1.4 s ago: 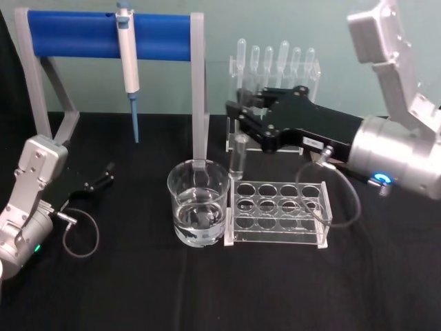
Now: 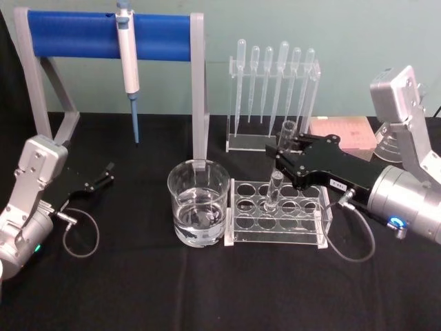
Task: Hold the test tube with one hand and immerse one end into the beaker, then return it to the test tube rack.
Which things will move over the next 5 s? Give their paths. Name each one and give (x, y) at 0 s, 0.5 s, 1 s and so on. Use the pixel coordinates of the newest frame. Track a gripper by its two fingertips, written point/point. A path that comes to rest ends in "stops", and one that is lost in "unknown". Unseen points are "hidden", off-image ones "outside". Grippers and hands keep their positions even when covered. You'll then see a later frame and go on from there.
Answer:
glass test tube: (280, 167) (276, 180) (274, 189) (274, 190) (273, 193) (273, 199) stops
robot's right gripper: (270, 151)/(278, 143) (268, 167)/(276, 160) (263, 176)/(271, 169) (263, 177)/(271, 170) (257, 180)/(275, 164) (259, 161)/(293, 133) (299, 112)/(344, 93) (345, 131)/(394, 121) (348, 153)/(394, 145) stops

